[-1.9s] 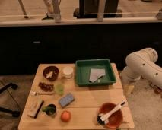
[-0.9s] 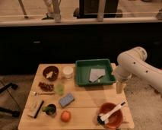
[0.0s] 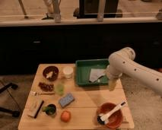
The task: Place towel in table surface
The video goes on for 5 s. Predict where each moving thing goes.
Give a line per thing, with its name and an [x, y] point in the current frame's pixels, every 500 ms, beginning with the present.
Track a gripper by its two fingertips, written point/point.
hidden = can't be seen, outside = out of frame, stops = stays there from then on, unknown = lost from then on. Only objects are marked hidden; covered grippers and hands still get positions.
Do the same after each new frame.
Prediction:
robot's right gripper: [110, 91]/[104, 74] [107, 89]/[101, 73] [105, 88]/[99, 72] [104, 87]/[99, 72] [103, 86]/[98, 71] [102, 86]/[97, 72] [101, 86]/[96, 72] [101, 85]/[96, 71] [100, 82]/[95, 67] [101, 79]/[95, 65] [101, 79]/[95, 65]

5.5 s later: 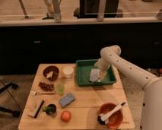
robot's right gripper: [100, 80]/[95, 67] [100, 83]/[95, 70] [100, 85]/[95, 72] [100, 84]/[94, 71] [100, 84]/[94, 71] [99, 81]/[93, 68] [98, 78]/[93, 65] [98, 78]/[93, 65] [98, 80]/[94, 67] [98, 82]/[94, 69] [99, 84]/[94, 71]

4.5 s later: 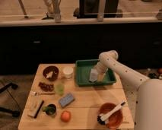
light grey towel: [97, 75] [97, 75] [97, 75] [97, 76] [97, 76] [98, 77] [99, 79] [99, 79] [98, 80] [96, 80] [95, 80]
robot's right gripper: [98, 82]/[94, 69] [99, 84]/[94, 71] [99, 85]/[94, 72] [99, 86]/[95, 73] [100, 87]/[95, 74] [100, 87]/[95, 75] [99, 85]/[97, 78] [99, 82]/[98, 80] [99, 82]/[98, 80] [98, 84]/[95, 79] [97, 84]/[95, 80]

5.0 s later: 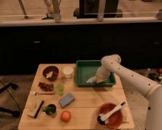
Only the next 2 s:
light grey towel: [95, 80] [93, 81] [93, 83] [93, 86] [92, 88]
robot's right gripper: [97, 84]/[95, 80] [96, 85]/[94, 82] [95, 86]/[94, 84] [96, 89]/[95, 88] [95, 92]/[94, 90]

